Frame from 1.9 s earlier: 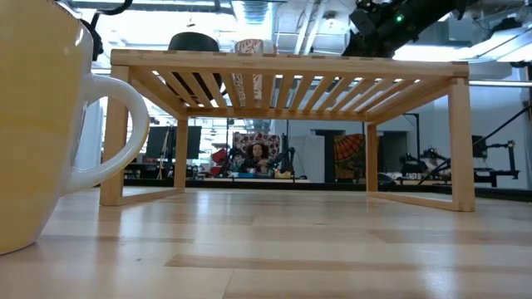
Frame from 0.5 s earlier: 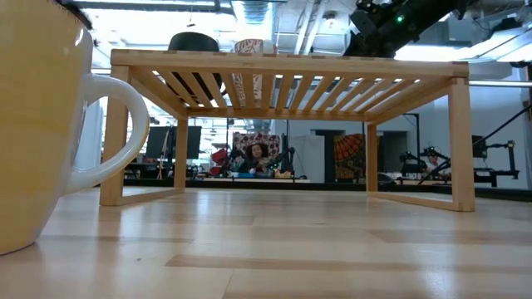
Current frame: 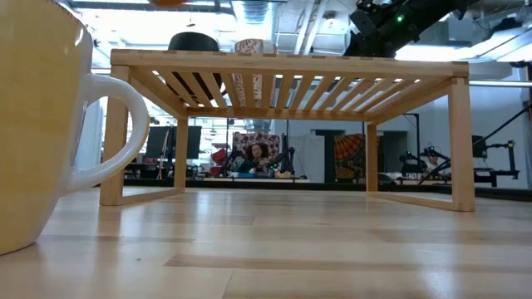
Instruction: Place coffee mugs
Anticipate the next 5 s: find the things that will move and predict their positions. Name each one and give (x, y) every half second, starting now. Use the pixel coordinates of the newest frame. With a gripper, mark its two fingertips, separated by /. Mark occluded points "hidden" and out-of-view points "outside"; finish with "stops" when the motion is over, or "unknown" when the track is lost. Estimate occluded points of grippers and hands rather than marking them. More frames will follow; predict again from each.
orange faceted mug: (168, 1) (175, 19) (175, 22) (177, 24) (178, 28) stops
robot's left gripper: outside (186, 20)/(186, 20) (187, 24)/(187, 23) (192, 26)/(190, 23) (202, 19)/(198, 13) outside outside outside outside stops
robot's right gripper: (332, 72)/(340, 79) (332, 72)/(340, 79) (332, 73)/(340, 79) (333, 73)/(340, 80) (333, 73)/(340, 80) (334, 75)/(341, 81) (334, 74)/(341, 81) (329, 66)/(336, 75) outside/(288, 9) outside outside

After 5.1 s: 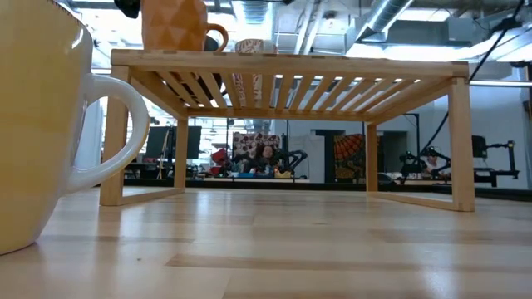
yellow mug with white handle: (37, 123) (37, 123) (37, 123) (37, 123) (37, 123) (39, 123) (62, 126) (101, 127) (143, 128) (168, 129) (168, 129)
robot's left gripper: outside outside (85, 2)/(85, 2) outside outside outside outside (26, 162)/(26, 162) (120, 152)/(120, 152) (59, 14)/(58, 14) outside
robot's right gripper: outside (318, 29)/(318, 29) (319, 20)/(319, 20) (314, 36)/(314, 36) (313, 35)/(313, 35) (314, 35)/(314, 36) (314, 35)/(314, 36) (314, 35)/(314, 36) (314, 35)/(314, 35) outside outside

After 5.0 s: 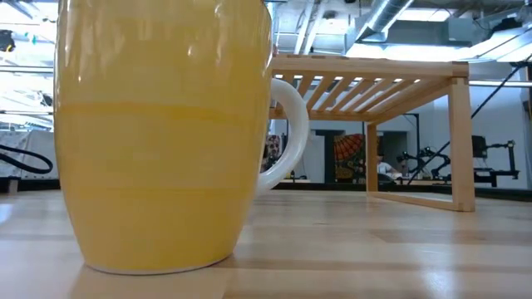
yellow mug with white handle: (168, 129) (168, 129) (172, 128) (182, 126) (198, 122) (255, 91) hidden (269, 25) (266, 28) (262, 32) (260, 32)
robot's left gripper: outside outside (126, 2)/(126, 2) (131, 14)/(131, 14) (130, 17)/(130, 17) (131, 17)/(131, 17) (133, 18)/(133, 18) stops
robot's right gripper: outside outside outside/(233, 32) (242, 25)/(234, 76) (239, 71)/(235, 109) (255, 69)/(254, 72) outside (277, 14)/(277, 15) (274, 32)/(275, 34) (272, 29)/(275, 34) (266, 16)/(270, 22)

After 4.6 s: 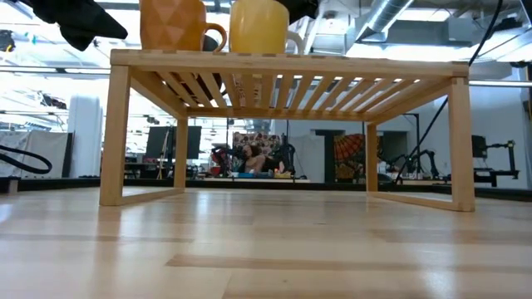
robot's left gripper: (135, 19)/(135, 19) (135, 19)/(135, 19) (135, 18)/(135, 18) outside outside (174, 11)/(174, 11) (173, 16)/(173, 16) (175, 21)/(175, 21) stops
robot's right gripper: (271, 28)/(274, 33) (266, 14)/(269, 20) (306, 32)/(309, 35) (336, 16)/(340, 19) (338, 38)/(341, 41) (338, 42)/(341, 45) (339, 42)/(341, 45) (339, 42)/(341, 45) (339, 42)/(342, 46) (339, 43)/(342, 46) (345, 52)/(346, 53)

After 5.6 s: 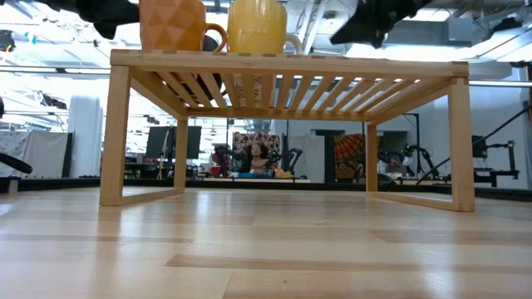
robot's left gripper: (154, 7)/(154, 7) (151, 3)/(151, 3) (152, 2)/(152, 2) (151, 5)/(151, 5) outside outside outside outside outside outside outside
robot's right gripper: (331, 41)/(331, 41) (326, 31)/(326, 31) (326, 34)/(326, 34) stops

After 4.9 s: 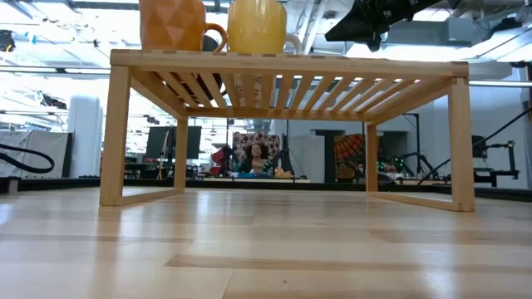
red mug: hidden hidden hidden hidden (288, 7) (290, 9) (297, 12) (311, 16) (315, 25) (314, 37) (309, 45)
robot's left gripper: outside outside outside outside outside outside outside (305, 2)/(305, 1) (309, 20)/(309, 19) (306, 31)/(307, 30) (306, 32)/(307, 31)
robot's right gripper: (326, 36)/(326, 37) (326, 36)/(326, 37) (326, 30)/(326, 31) (325, 20)/(325, 21) (325, 16)/(324, 17) outside/(322, 1) outside outside outside outside (332, 18)/(334, 27)

